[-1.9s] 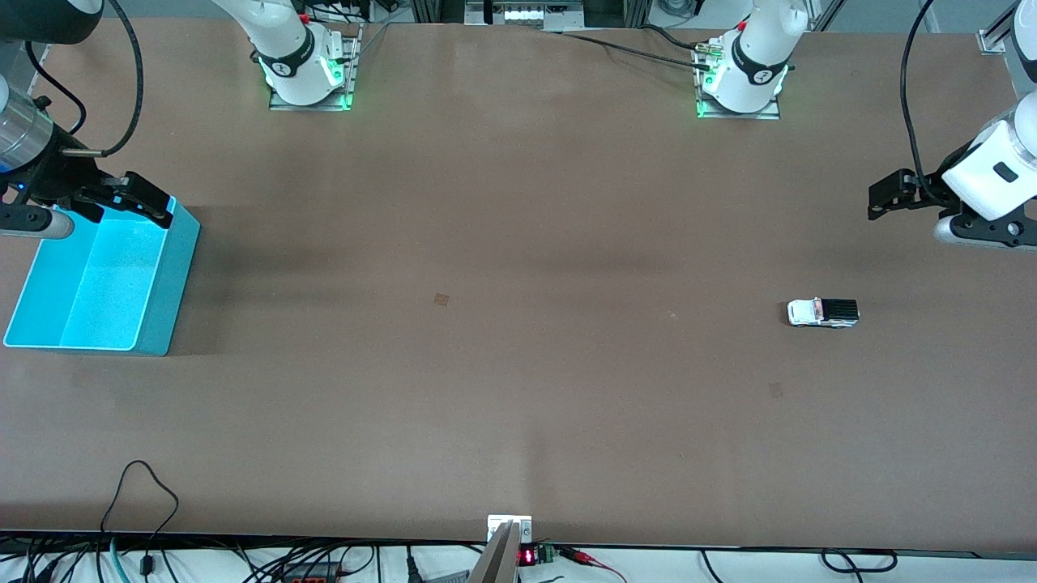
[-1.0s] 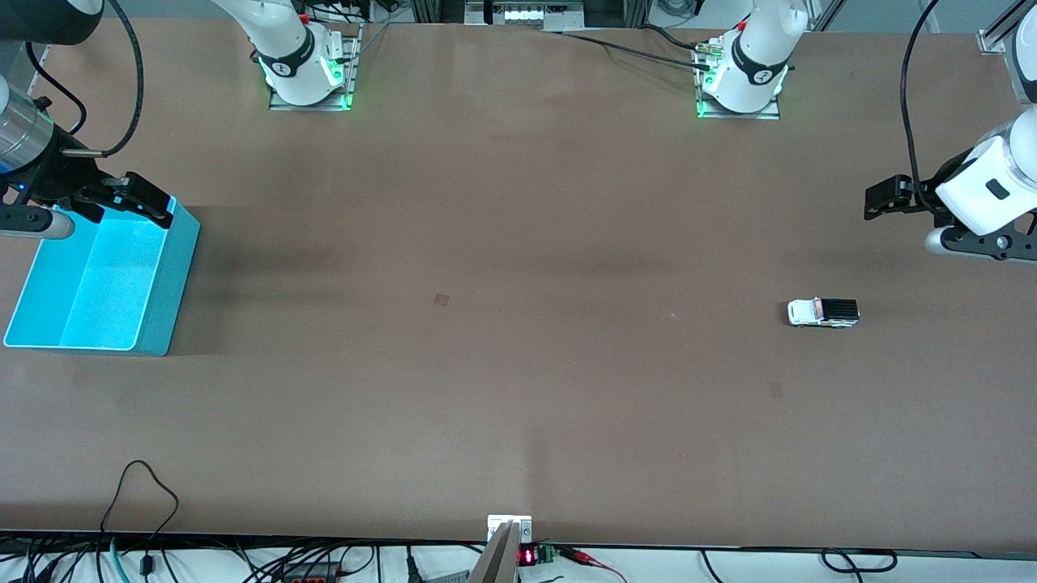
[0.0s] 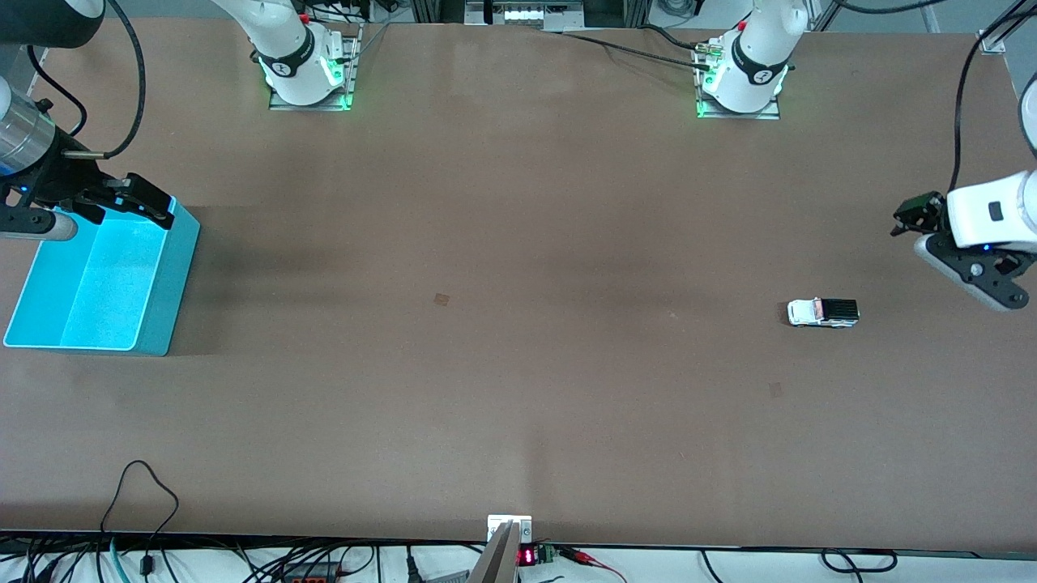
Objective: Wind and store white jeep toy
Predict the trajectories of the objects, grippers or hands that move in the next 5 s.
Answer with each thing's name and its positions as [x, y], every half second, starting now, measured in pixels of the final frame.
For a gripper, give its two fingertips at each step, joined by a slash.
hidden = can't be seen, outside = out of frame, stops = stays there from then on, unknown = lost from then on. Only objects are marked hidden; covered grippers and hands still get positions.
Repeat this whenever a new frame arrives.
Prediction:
white toy jeep with black roof: [823, 313] [823, 313] [823, 313] [823, 313] [823, 313] [825, 313] [839, 313] [881, 312] [920, 311] stops
robot's left gripper: [897, 232]/[948, 268] [879, 275]/[907, 321] [851, 286]/[865, 328] [832, 292]/[841, 332] [826, 301]/[831, 322] [826, 301]/[831, 322] [842, 301]/[847, 322] [885, 302]/[890, 323] [927, 301]/[933, 322] [938, 301]/[944, 322] [930, 296]/[936, 323]

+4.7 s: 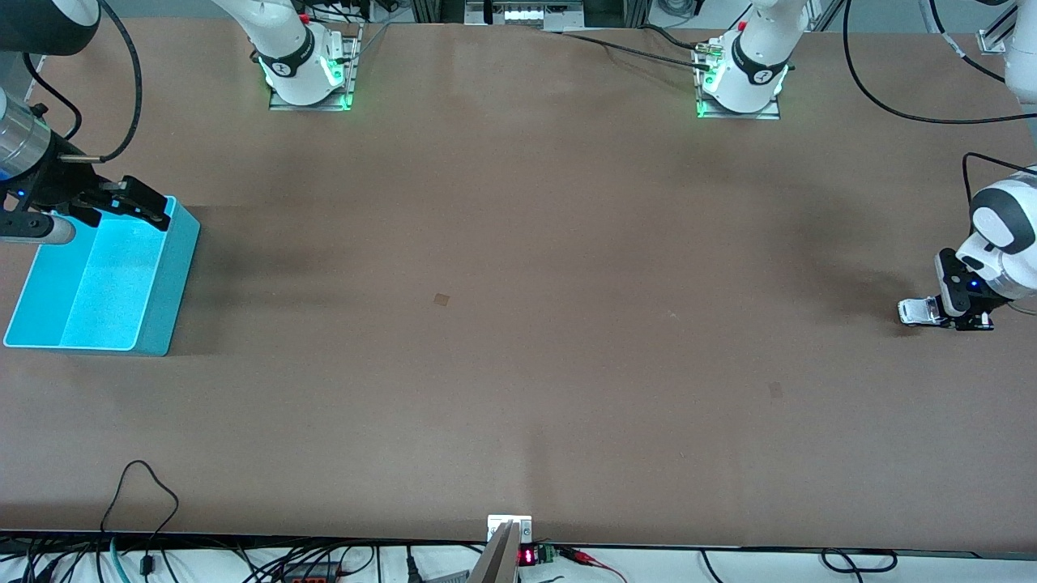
white toy jeep with black roof: [933, 311] [917, 310] [893, 310] [803, 313] [689, 316] [553, 320] [427, 322] [307, 324] [201, 325] stops
robot's left gripper: [939, 301]/[945, 322] [927, 289]/[934, 326] [952, 275]/[960, 317] [947, 256]/[966, 303] [913, 232]/[951, 275] [882, 224]/[944, 240] [873, 233]/[938, 230] [873, 226]/[937, 228] stops
robot's right gripper: [103, 222]/[166, 225] [103, 222]/[166, 225] [103, 222]/[166, 225] [103, 222]/[166, 225] [104, 223]/[166, 226] [104, 223]/[167, 226] [107, 223]/[169, 225] [126, 237]/[187, 224] [154, 284]/[198, 246] [168, 324]/[191, 279] [180, 339]/[193, 295]

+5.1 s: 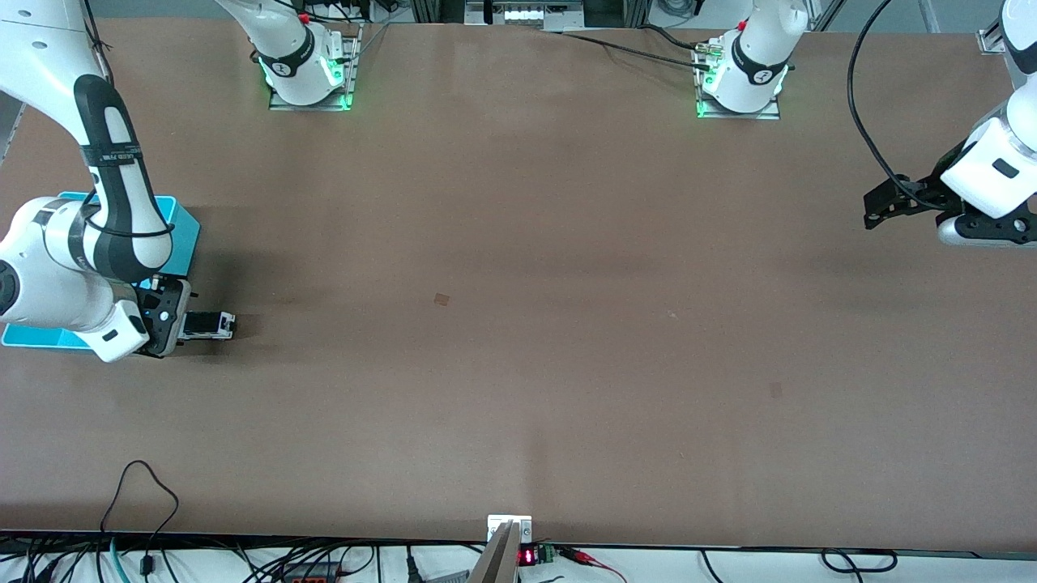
white toy jeep with black roof: [201, 325] [201, 325] [201, 325] [206, 329] [210, 332] [195, 346] [156, 319] [111, 283] [109, 257] [116, 253] [129, 254]
robot's right gripper: [180, 340]/[193, 296] [188, 343]/[200, 301] [194, 343]/[206, 302] [197, 342]/[208, 304] [208, 336]/[213, 315] [196, 359]/[205, 336] [153, 330]/[173, 311] [92, 295]/[118, 286] [89, 266]/[113, 265] [97, 259]/[120, 259] [113, 258]/[135, 259]

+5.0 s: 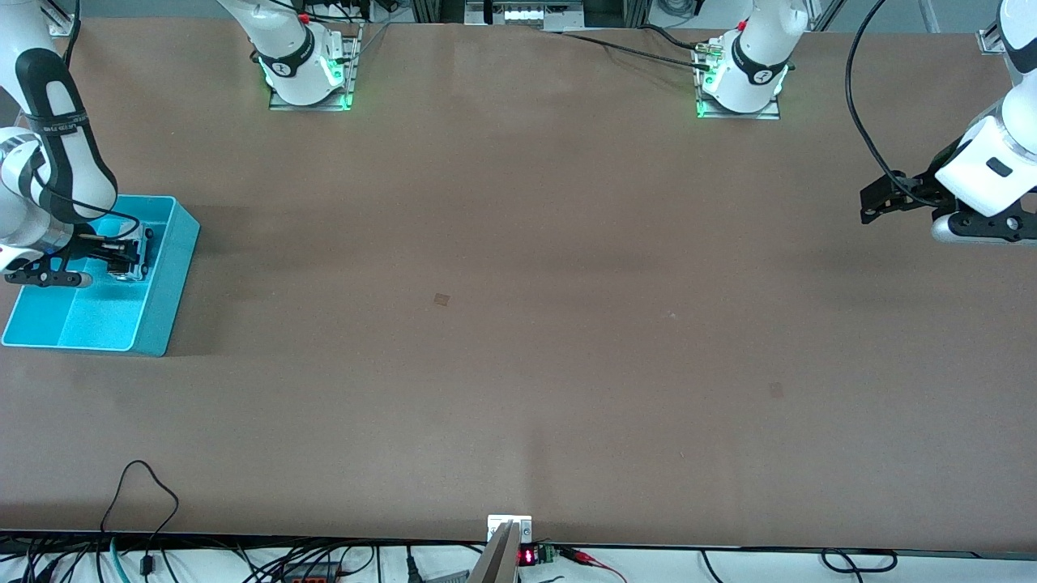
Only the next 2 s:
robot's right gripper: [113, 258]/[135, 259] [103, 259]/[141, 261] [84, 260]/[131, 258] [87, 265]/[139, 257] [103, 252]/[158, 242]

